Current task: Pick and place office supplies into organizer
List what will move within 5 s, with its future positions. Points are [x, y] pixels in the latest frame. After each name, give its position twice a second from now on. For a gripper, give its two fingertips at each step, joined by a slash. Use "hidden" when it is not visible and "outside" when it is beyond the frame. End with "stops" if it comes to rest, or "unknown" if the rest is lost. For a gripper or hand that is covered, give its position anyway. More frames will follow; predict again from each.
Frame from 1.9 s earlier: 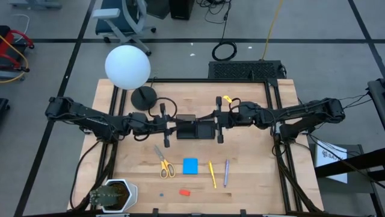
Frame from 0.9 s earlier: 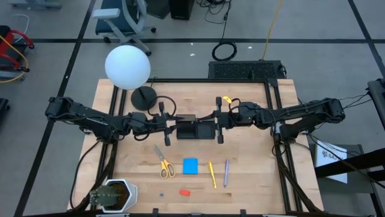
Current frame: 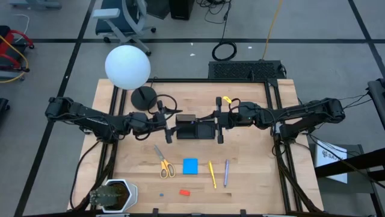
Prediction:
dark blue pen: [197, 122] [197, 122] [197, 122] [197, 123] [197, 124] [198, 126] [203, 130] [207, 135] stops
robot's left gripper: [183, 110]/[186, 123] [183, 110]/[186, 122] [189, 114]/[191, 127] [198, 117]/[200, 129] [201, 117]/[203, 128] [202, 120]/[202, 128] [202, 121]/[202, 128] [202, 126]/[202, 126] [202, 126]/[202, 128] [197, 124]/[197, 129] [192, 128]/[192, 137]
robot's right gripper: [198, 121]/[198, 120] [198, 121]/[198, 120] [198, 123]/[198, 122] [198, 122]/[198, 122] [199, 124]/[199, 123] [198, 127]/[198, 126] [194, 126]/[194, 126] [193, 125]/[193, 125] [204, 120]/[204, 120] [207, 123]/[207, 122] [211, 129]/[210, 125]

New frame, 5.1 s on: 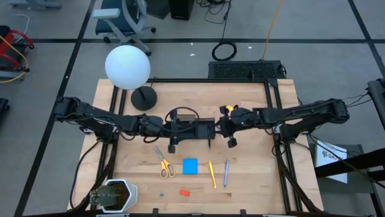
dark blue pen: [209, 137] [209, 137] [209, 137] [209, 137] [207, 134] [204, 130] [201, 123] [200, 121] [199, 121] stops
robot's left gripper: [192, 128]/[191, 137] [192, 128]/[191, 138] [192, 128]/[192, 137] [192, 127]/[192, 137] [192, 127]/[192, 137] [192, 126]/[192, 136] [191, 121]/[192, 131] [194, 124]/[194, 134] [194, 118]/[196, 127] [199, 118]/[200, 127] [200, 119]/[201, 128]
robot's right gripper: [212, 132]/[212, 127] [215, 141]/[212, 138] [212, 141]/[209, 139] [209, 145]/[206, 144] [206, 145]/[206, 145] [203, 136]/[202, 135] [204, 123]/[204, 121] stops

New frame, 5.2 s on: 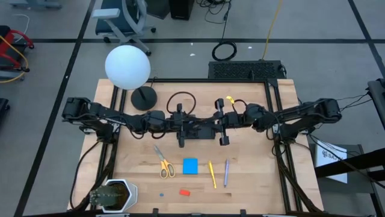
dark blue pen: [197, 122] [196, 122] [196, 121] [196, 118] [196, 117] [198, 118] [199, 118] [199, 118] [199, 116] [200, 114] [201, 112]
robot's right gripper: [201, 124]/[201, 122] [200, 123]/[200, 122] [200, 121]/[201, 114] [209, 123]/[209, 115] [208, 121]/[209, 118] [205, 119]/[204, 120] [201, 125]/[199, 128] [198, 121]/[197, 123] [196, 116]/[195, 119] [196, 117]/[196, 117] [197, 116]/[197, 116]

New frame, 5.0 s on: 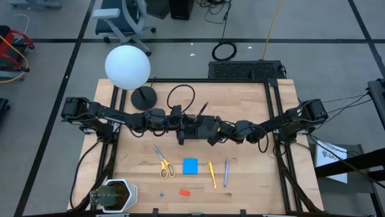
dark blue pen: [201, 112] [200, 112] [200, 112] [200, 112] [201, 113] [198, 114] [193, 116] [190, 118] [187, 119] stops
robot's left gripper: [200, 122]/[200, 126] [199, 120]/[200, 129] [190, 113]/[192, 123] [180, 108]/[184, 118] [176, 103]/[181, 112] [176, 102]/[180, 112] [176, 103]/[180, 113] [176, 103]/[180, 113] [176, 103]/[180, 113] [176, 105]/[181, 115] [177, 111]/[180, 122]
robot's right gripper: [197, 116]/[197, 116] [197, 116]/[197, 116] [199, 115]/[199, 115] [194, 112]/[194, 111] [197, 112]/[197, 112] [199, 111]/[199, 110] [192, 114]/[192, 113] [192, 114]/[192, 113] [192, 114]/[193, 108] [194, 113]/[195, 107] [205, 121]/[204, 115]

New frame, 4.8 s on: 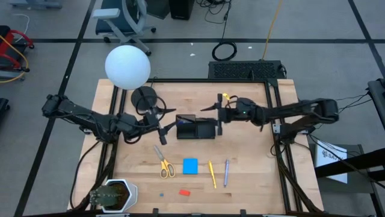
light purple pen: [226, 173] [226, 173] [226, 173] [226, 173] [226, 173] [226, 173] [226, 173] [225, 172] [224, 172] [218, 154] [210, 134]
robot's right gripper: [200, 118]/[200, 111] [208, 126]/[208, 120] [211, 136]/[210, 130] [220, 151]/[218, 146] [225, 159]/[222, 156] [231, 165]/[227, 163] [229, 166]/[225, 164] [231, 167]/[227, 166] [228, 167]/[228, 167] [223, 156]/[222, 155] [213, 126]/[213, 126]

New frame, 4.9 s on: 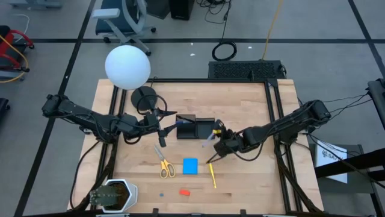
light purple pen: [211, 136] [205, 126] [200, 118] [198, 119] [196, 118] [194, 115] [193, 116] [194, 118] [191, 113] [192, 117] [194, 118]
robot's left gripper: [178, 112]/[181, 122] [180, 113]/[182, 123] [185, 117]/[186, 125] [191, 117]/[192, 125] [193, 118]/[194, 125] [194, 121]/[194, 125] [194, 120]/[194, 122] [194, 121]/[194, 123] [193, 114]/[193, 116] [195, 118]/[195, 120] [198, 119]/[199, 120]
robot's right gripper: [216, 131]/[215, 130] [209, 116]/[209, 115] [206, 111]/[205, 111] [204, 113]/[204, 113] [201, 111]/[201, 111] [196, 112]/[196, 112] [197, 110]/[197, 109] [202, 113]/[202, 110] [203, 117]/[206, 112] [209, 116]/[210, 109] [206, 116]/[207, 110]

